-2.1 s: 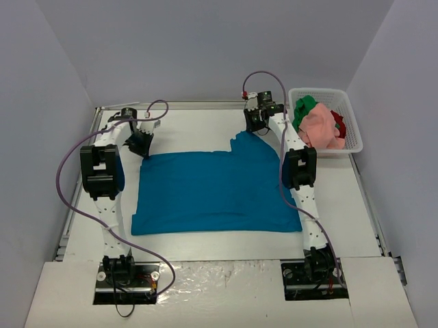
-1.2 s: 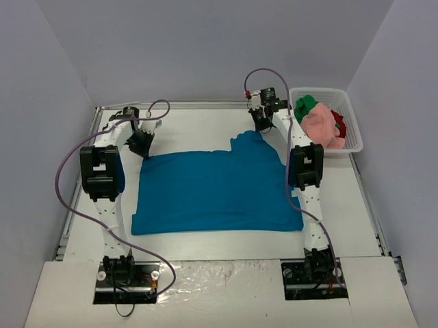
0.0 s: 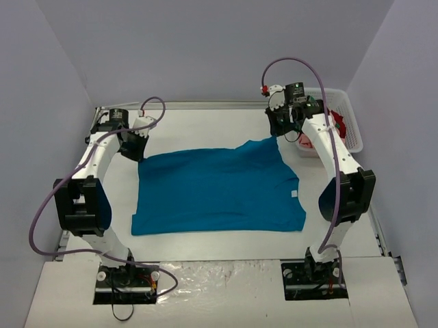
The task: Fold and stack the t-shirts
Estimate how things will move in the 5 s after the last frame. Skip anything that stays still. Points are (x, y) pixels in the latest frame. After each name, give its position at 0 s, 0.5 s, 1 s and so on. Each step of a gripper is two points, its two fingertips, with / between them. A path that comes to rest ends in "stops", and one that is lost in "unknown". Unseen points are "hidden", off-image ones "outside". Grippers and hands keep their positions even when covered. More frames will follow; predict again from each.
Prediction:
teal t-shirt: (220, 189) (220, 197) (220, 201) stops
robot's left gripper: (141, 160)/(141, 160) (139, 172)/(139, 172) (139, 179)/(139, 179) (139, 189)/(141, 190) (139, 192)/(143, 196) (140, 189)/(144, 193) (140, 191)/(144, 195) stops
robot's right gripper: (272, 134)/(272, 134) (278, 159)/(278, 159) (281, 173)/(281, 173) (279, 184)/(283, 181) (276, 191)/(283, 185) (265, 183)/(271, 179) (258, 185)/(263, 181) (255, 186)/(256, 186) (256, 182)/(256, 182) (251, 197)/(251, 197) (247, 210)/(249, 207)

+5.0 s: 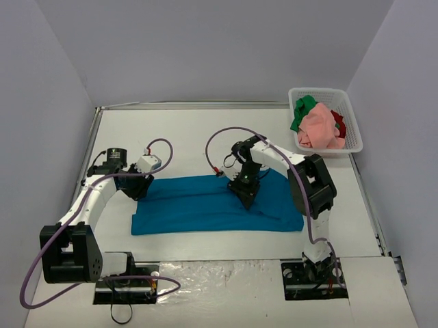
teal t-shirt: (219, 203) (219, 203) (219, 203) (219, 203) (219, 203) (217, 204) (216, 204) (216, 204) (216, 204) (214, 204) (214, 211)
robot's left gripper: (140, 193)/(144, 196) (139, 191)/(144, 195) (143, 190)/(147, 193) (144, 193)/(145, 193) (142, 196)/(142, 196) (140, 215)/(140, 215) (138, 214)/(139, 216) (136, 204)/(138, 207) (143, 201)/(143, 201) stops
robot's right gripper: (247, 210)/(249, 207) (238, 194)/(240, 190) (244, 205)/(246, 202) (253, 200)/(256, 197) (265, 198)/(267, 196) (269, 194)/(271, 192) (268, 195)/(271, 193) (240, 187)/(243, 184) (235, 185)/(235, 185) (228, 193)/(228, 193) (230, 204)/(230, 204)

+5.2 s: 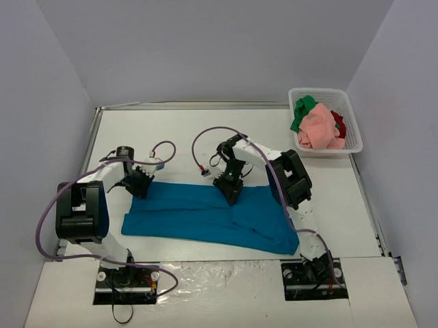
teal t-shirt: (214, 215) (214, 215) (214, 210) (215, 201) (209, 190) (199, 178) (212, 183) (223, 187) (229, 190) stops
robot's left gripper: (144, 198)/(144, 198) (144, 198)/(144, 198) (144, 198)/(144, 198) (142, 197)/(142, 197) (157, 201)/(157, 201) (169, 206)/(169, 206) (198, 216)/(198, 216) (222, 226)/(222, 226) (225, 231)/(225, 231) (200, 152)/(200, 153) (133, 158)/(146, 162)
robot's right gripper: (231, 208)/(231, 207) (230, 202)/(232, 197) (271, 208)/(271, 208) (272, 199)/(272, 199) (253, 155)/(253, 155) (236, 138)/(236, 138) (234, 135)/(234, 135) (233, 134)/(233, 134) (230, 131)/(230, 131) (235, 127)/(245, 118) (261, 183)/(278, 168)

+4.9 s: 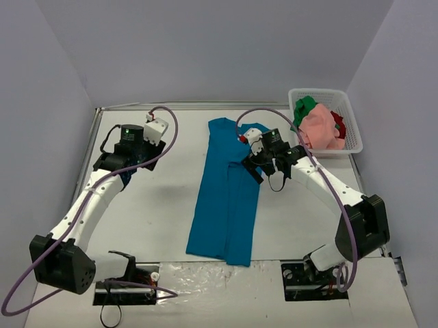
robot's left gripper: (141, 151)/(152, 156) (117, 173)/(136, 177) (110, 168)/(131, 173) (104, 177)/(125, 179) (107, 178)/(128, 181) stops
robot's right gripper: (257, 175)/(274, 159) (278, 180)/(299, 168) (293, 166)/(315, 159) (290, 169)/(313, 161) (286, 173)/(308, 163) (282, 176)/(302, 165) (278, 179)/(297, 167) (284, 176)/(289, 173) (279, 180)/(293, 170) stops

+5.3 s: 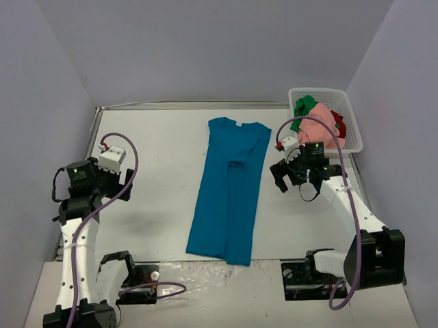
robot's left gripper: (106, 178)/(129, 183) (106, 178)/(129, 184) (106, 178)/(129, 184) (106, 180)/(129, 186) (106, 180)/(129, 185) (107, 181)/(130, 186) (106, 181)/(130, 186) (107, 181)/(130, 186) (108, 181)/(132, 186) (142, 166)/(160, 177) (182, 177)/(191, 193)
robot's right gripper: (276, 184)/(294, 171) (276, 185)/(294, 171) (277, 185)/(294, 172) (277, 185)/(294, 172) (277, 185)/(294, 172) (276, 186)/(293, 172) (276, 186)/(294, 172) (276, 187)/(294, 173) (276, 189)/(293, 176) (274, 193)/(290, 180) (275, 193)/(291, 180)

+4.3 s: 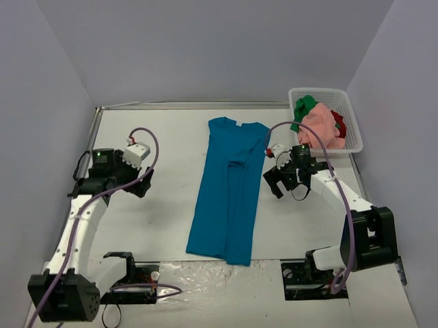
teal t-shirt: (229, 190) (229, 190) (229, 190) (229, 190) (229, 190) (229, 190) (228, 190) (228, 188) (228, 180) (230, 175) (230, 174)
robot's left gripper: (130, 175)/(149, 184) (174, 163)/(187, 178) (172, 178)/(182, 196) (140, 172)/(157, 181) (138, 177)/(156, 186) (129, 180)/(147, 187) (127, 180)/(146, 187) (128, 182)/(146, 188) stops
robot's right gripper: (273, 193)/(290, 180) (274, 193)/(291, 180) (275, 194)/(291, 181) (274, 196)/(290, 182) (273, 196)/(290, 183) (272, 178)/(272, 178) (257, 168)/(257, 168) (252, 166)/(252, 166) (249, 155)/(249, 155) (247, 148)/(247, 148) (243, 156)/(243, 156)

